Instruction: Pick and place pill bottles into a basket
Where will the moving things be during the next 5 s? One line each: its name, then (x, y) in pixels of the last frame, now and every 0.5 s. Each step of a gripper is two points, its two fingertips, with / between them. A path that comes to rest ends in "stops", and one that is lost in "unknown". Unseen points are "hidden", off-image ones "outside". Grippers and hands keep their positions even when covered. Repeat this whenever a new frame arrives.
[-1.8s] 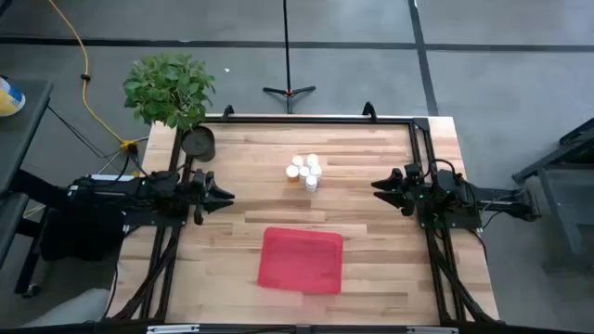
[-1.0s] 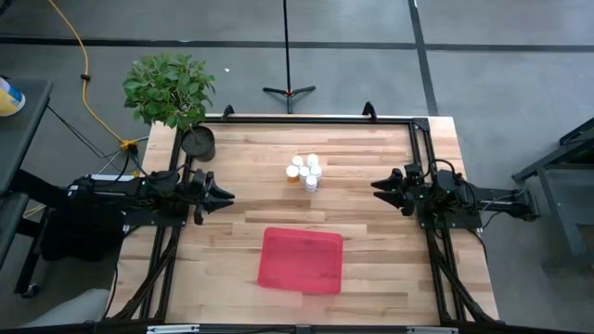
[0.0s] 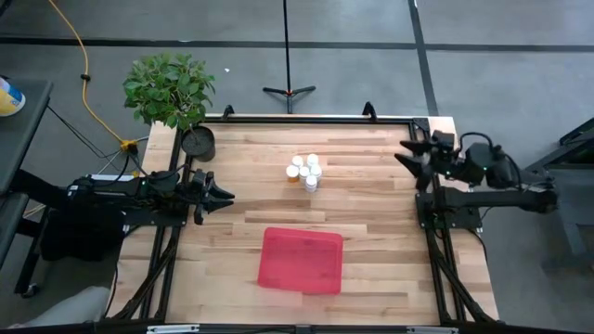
robot's right gripper: (393, 155)/(398, 144) (368, 160)/(374, 146) (349, 153)/(358, 141) (321, 166)/(331, 158) (304, 174)/(316, 169) (297, 181)/(309, 174) (298, 185)/(310, 178) (299, 187)/(313, 178) (300, 185)/(316, 178) (297, 190)/(313, 184) (300, 186)/(316, 180)

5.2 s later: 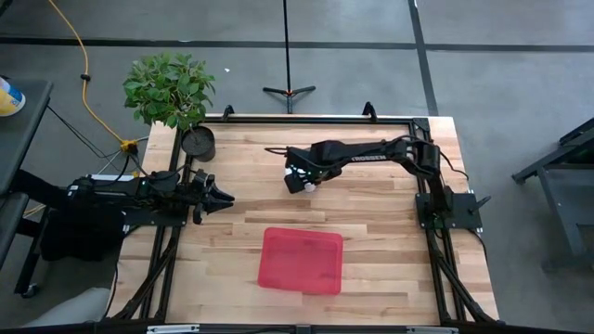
robot's right gripper: (298, 186)/(314, 180) (298, 184)/(314, 179) (301, 183)/(311, 180) (301, 186)/(309, 183) (299, 190)/(306, 187) (292, 163)/(300, 159) (288, 182)/(295, 175) (304, 222)/(311, 215) (319, 237)/(327, 230) (317, 246)/(325, 240) (322, 257)/(329, 251)

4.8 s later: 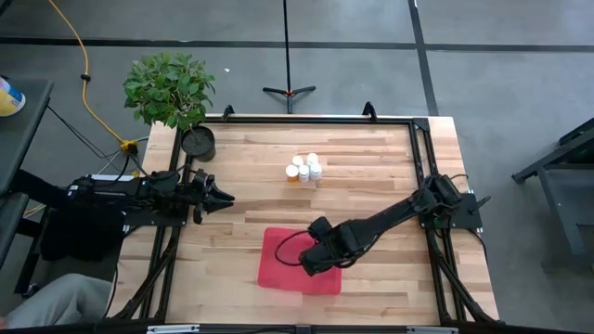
robot's right gripper: (319, 250)/(327, 245) (323, 254)/(330, 248) (321, 244)/(329, 239) (319, 248)/(327, 243) (319, 250)/(329, 244) (318, 251)/(329, 244) (310, 227)/(321, 218) (304, 189)/(317, 181) (294, 179)/(310, 170) (307, 167)/(326, 156) (308, 164)/(327, 155)

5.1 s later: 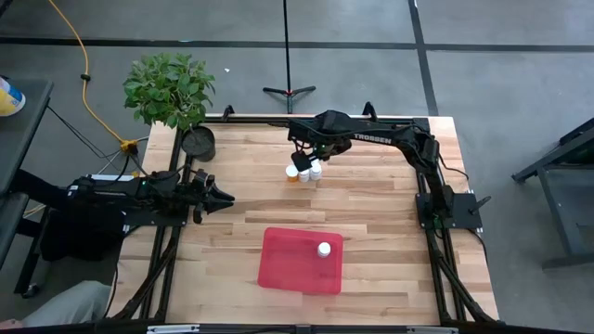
robot's right gripper: (308, 164)/(328, 155) (308, 172)/(328, 164) (308, 177)/(327, 168) (310, 171)/(328, 164) (311, 173)/(326, 166) (313, 171)/(323, 167) (313, 171)/(321, 167) (313, 171)/(320, 168) (314, 173)/(321, 170) (314, 169)/(321, 166) (305, 154)/(312, 150)

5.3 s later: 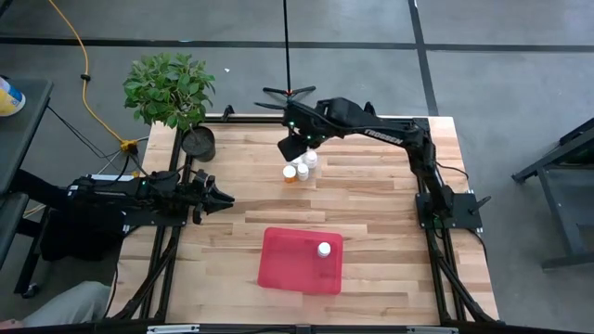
robot's right gripper: (297, 146)/(305, 143) (261, 178)/(267, 173) (271, 229)/(274, 222) (292, 247)/(296, 240) (312, 266)/(317, 259) (323, 273)/(330, 266) stops

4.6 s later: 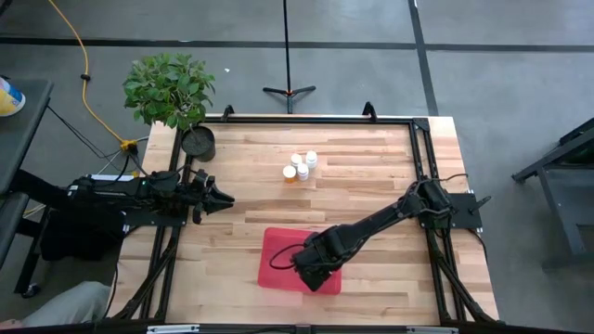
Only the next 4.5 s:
robot's right gripper: (324, 273)/(330, 267) (321, 273)/(327, 267) (319, 274)/(329, 265) (319, 275)/(329, 265) (320, 273)/(331, 262) (309, 249)/(319, 237) (315, 211)/(326, 199) (328, 176)/(339, 165) (358, 142)/(369, 132) (396, 119)/(406, 109)

